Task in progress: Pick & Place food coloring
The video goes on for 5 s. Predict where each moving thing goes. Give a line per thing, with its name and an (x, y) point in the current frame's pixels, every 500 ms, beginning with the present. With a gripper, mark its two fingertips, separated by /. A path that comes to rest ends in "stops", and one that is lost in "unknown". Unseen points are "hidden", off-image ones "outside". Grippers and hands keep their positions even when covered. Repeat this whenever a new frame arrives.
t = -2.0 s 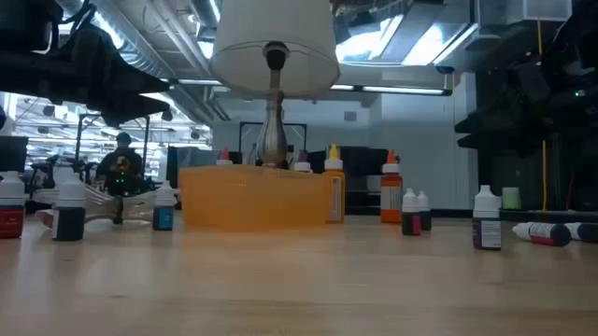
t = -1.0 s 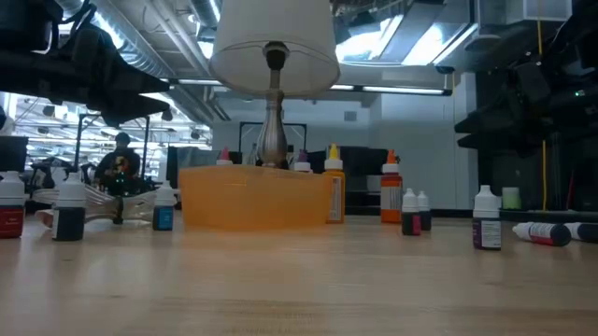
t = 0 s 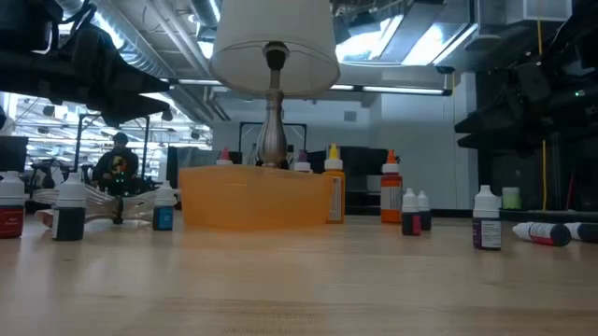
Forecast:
robot's right gripper: (454, 130)/(457, 143) (454, 130)/(457, 143) (454, 130)/(457, 143) (454, 130)/(457, 143) (454, 130)/(457, 143) (453, 117)/(456, 130) (459, 44)/(470, 58) (455, 36)/(477, 46) (464, 64)/(494, 70) (504, 100)/(541, 100) (514, 151)/(554, 153)

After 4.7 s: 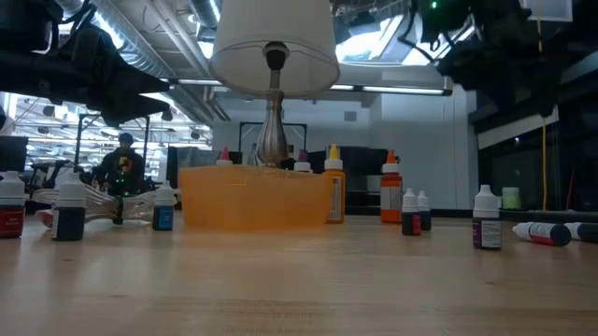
dark dropper bottle with gray label: (586, 231) (586, 231) (586, 231) (586, 231) (586, 231) (586, 231) (586, 231) (586, 231) (586, 231) (579, 218) (567, 195)
robot's right gripper: (513, 120)/(551, 119) (525, 167)/(566, 167) (523, 194)/(567, 198) (540, 210)/(587, 214) (537, 226)/(583, 230) (552, 230)/outside (543, 232)/(589, 236) (546, 232)/(587, 236) (572, 236)/outside (567, 239)/(591, 241) (546, 230)/(558, 231)

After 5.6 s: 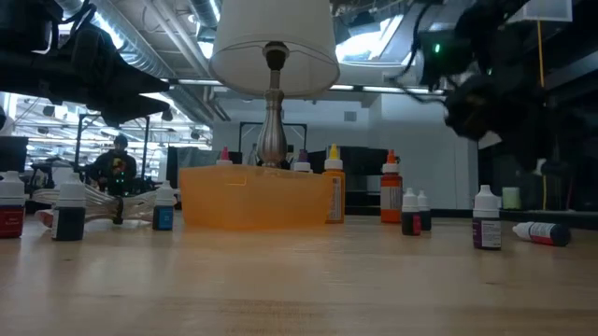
dark dropper bottle with gray label: (552, 168) (540, 141) (483, 111) (378, 111) (302, 129) (258, 146) (243, 163) (258, 170) (273, 191) (269, 197) (264, 202)
robot's right gripper: (535, 168)/(542, 170) (531, 139)/(533, 143) (471, 97)/(472, 104) (347, 96)/(351, 101) (292, 126)/(299, 130) (248, 127)/(255, 130) (239, 150)/(246, 152) (254, 157)/(261, 158) (258, 178)/(264, 179) (255, 189)/(262, 189) (253, 192)/(263, 193)

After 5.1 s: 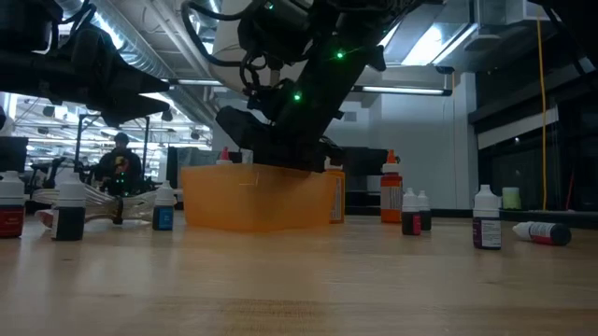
dark dropper bottle with gray label: (263, 203) (259, 206) (254, 208) (249, 210) stops
robot's right gripper: (253, 192)/(263, 192) (250, 191)/(261, 192) (243, 188)/(260, 189) (238, 162)/(255, 163) (273, 120)/(288, 123) (375, 121)/(392, 126) (518, 136)/(542, 139) outside outside outside outside

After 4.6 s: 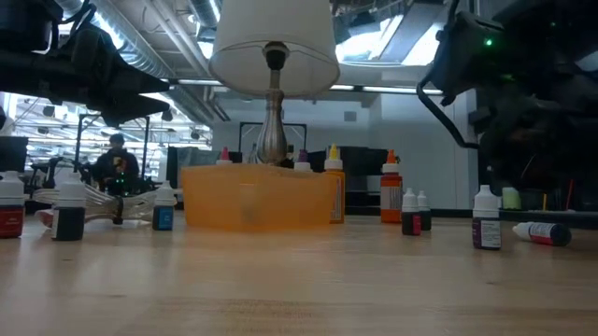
dropper bottle with red label: hidden hidden hidden hidden hidden hidden hidden (522, 163) (355, 110) (267, 126) (237, 143)
robot's right gripper: outside outside outside outside outside outside outside (520, 160)/(525, 163) (340, 99)/(345, 103) (258, 114)/(263, 116) (230, 130)/(236, 131)

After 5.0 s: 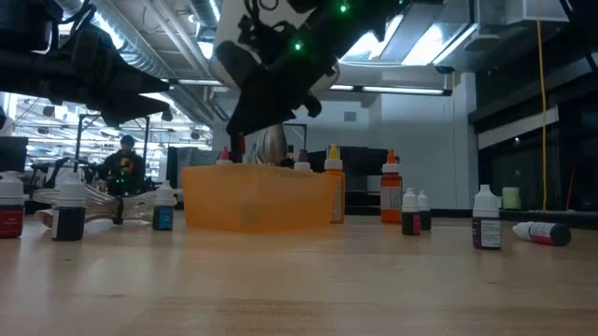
dropper bottle with red label: (237, 143) (227, 181) (230, 204) (230, 209) stops
robot's right gripper: (230, 130)/(236, 131) (221, 167)/(227, 167) (224, 185)/(231, 185) (222, 190)/(227, 190) (219, 192)/(231, 191) (208, 171)/(222, 172) (230, 110)/(246, 114) (326, 92)/(343, 102) (416, 126)/(438, 132) (455, 156)/(485, 158) (463, 192)/(498, 194)

